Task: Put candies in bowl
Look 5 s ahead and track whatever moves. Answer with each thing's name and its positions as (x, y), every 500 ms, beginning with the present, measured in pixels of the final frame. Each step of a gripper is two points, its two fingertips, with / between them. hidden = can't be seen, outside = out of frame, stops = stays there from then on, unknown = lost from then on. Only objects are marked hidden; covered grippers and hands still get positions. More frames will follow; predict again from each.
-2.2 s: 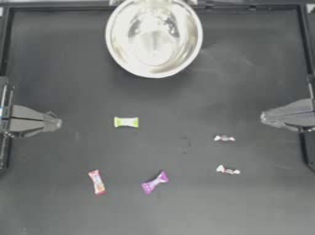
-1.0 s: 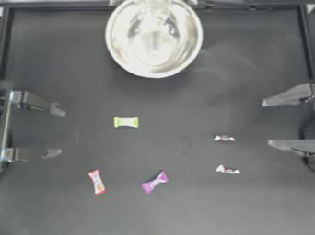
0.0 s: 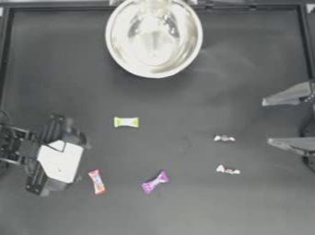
red and white wrapped candy: (97, 182) hidden (97, 182) hidden hidden hidden (104, 188) hidden hidden (133, 29) (139, 26)
left gripper: (90, 147)/(81, 178) (97, 164)/(87, 190) (101, 172)/(91, 194) (101, 176)/(93, 193) (101, 180)/(96, 191) (100, 184)/(98, 190) (102, 185)/(100, 190) (108, 169)/(107, 173) (119, 109)/(118, 113) (130, 49)/(130, 53) (140, 24)/(140, 28)

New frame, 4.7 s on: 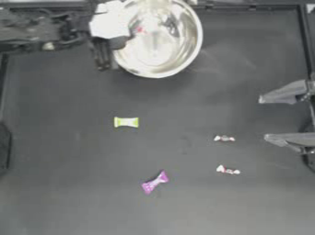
red and white wrapped candy: (133, 29) (142, 24) (159, 28) (159, 37) (159, 45) stops
left gripper: (134, 27)/(134, 31) (143, 23)/(144, 27) (145, 16)/(149, 44) (130, 24)/(136, 55) (114, 32)/(124, 66) (86, 71)/(89, 109) (62, 100)/(60, 138) (60, 103)/(58, 141) (59, 103)/(58, 140) (58, 102)/(56, 139) (56, 103)/(55, 139)
right gripper: (259, 100)/(265, 137) (258, 101)/(263, 137) (258, 101)/(263, 137) (259, 100)/(263, 136) (259, 100)/(263, 135) (259, 97)/(263, 133) (257, 100)/(260, 135) (242, 93)/(239, 121) (229, 108)/(227, 134) (220, 122)/(220, 144) (221, 128)/(220, 146)

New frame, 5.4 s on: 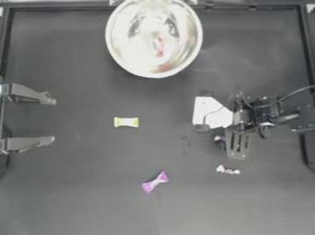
red and white wrapped candy: (159, 47) (159, 47) (159, 47) (159, 47) (159, 47) (159, 47) (163, 47) (166, 47) stops
brown and white twist-wrapped candy: (224, 138) (223, 140) (214, 133) (202, 72) (171, 33) (160, 27) (148, 37) (140, 44) stops
left gripper: (56, 103)/(55, 139) (56, 103)/(55, 139) (58, 104)/(57, 140) (59, 104)/(58, 140) (61, 104)/(60, 138) (62, 102)/(61, 136) (62, 102)/(61, 136) (62, 101)/(61, 136) (59, 102)/(59, 135) (54, 101)/(53, 135) (59, 97)/(60, 130)
right gripper: (222, 130)/(221, 146) (222, 138)/(222, 142) (212, 131)/(212, 135) (197, 70)/(197, 74) (166, 31)/(166, 34) (155, 26)/(155, 29) (160, 15)/(153, 31) (165, 15)/(156, 42) (183, 67)/(178, 97) (219, 84)/(218, 117) (239, 87)/(238, 120)

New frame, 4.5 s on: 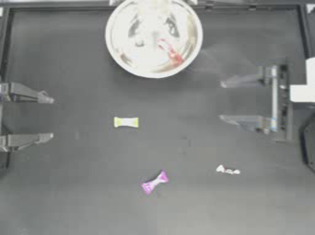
green and white wrapped candy: (127, 122) (127, 122) (127, 122) (127, 122) (127, 122) (127, 122) (127, 125) hidden hidden (151, 33) (152, 25)
left gripper: (54, 101)/(53, 135) (59, 97)/(61, 130) (94, 93)/(95, 123) (116, 97)/(116, 124) (126, 105)/(125, 128) (129, 111)/(128, 130) (129, 121)/(128, 128) (135, 109)/(135, 114) (142, 92)/(142, 97) (150, 42)/(150, 47) (153, 23)/(154, 27)
right gripper: (221, 84)/(220, 117) (239, 87)/(239, 120) (241, 88)/(240, 121) stops

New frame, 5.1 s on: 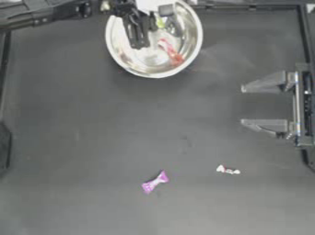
green and white wrapped candy: (153, 23) (163, 31) stops
left gripper: (154, 21)/(155, 26) (154, 14)/(159, 39) (142, 20)/(149, 50) (114, 61)/(117, 90) (92, 95)/(91, 125) (81, 110)/(79, 140) (78, 112)/(77, 140) stops
right gripper: (241, 89)/(241, 121) (241, 89)/(241, 121) (242, 89)/(242, 121) (245, 87)/(245, 121) (245, 88)/(244, 121) (246, 105)/(246, 135) (239, 132)/(240, 159) (227, 150)/(229, 173) (224, 158)/(226, 177) (223, 161)/(225, 178) (224, 164)/(226, 175)

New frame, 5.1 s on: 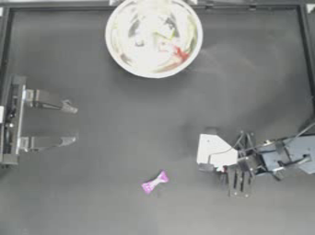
brown and white twist-wrapped candy: (228, 170) (224, 162) (208, 128) (191, 68) (174, 37) (161, 30) (158, 36) (156, 40) stops
left gripper: (77, 111)/(76, 139) (77, 111)/(76, 139) (77, 110)/(76, 139) (77, 110)/(76, 138) (78, 108)/(77, 136) (80, 108)/(79, 135) (81, 107)/(81, 135) (81, 107)/(81, 134) (81, 107)/(81, 134) (91, 111)/(92, 137) (99, 114)/(101, 139)
right gripper: (224, 164)/(226, 174) (222, 160)/(222, 164) (204, 126)/(204, 130) (188, 66)/(187, 69) (171, 35)/(170, 38) (160, 24)/(158, 32) (164, 22)/(159, 40) (172, 31)/(167, 60) (201, 79)/(201, 113) (229, 95)/(232, 131) (243, 105)/(248, 141)

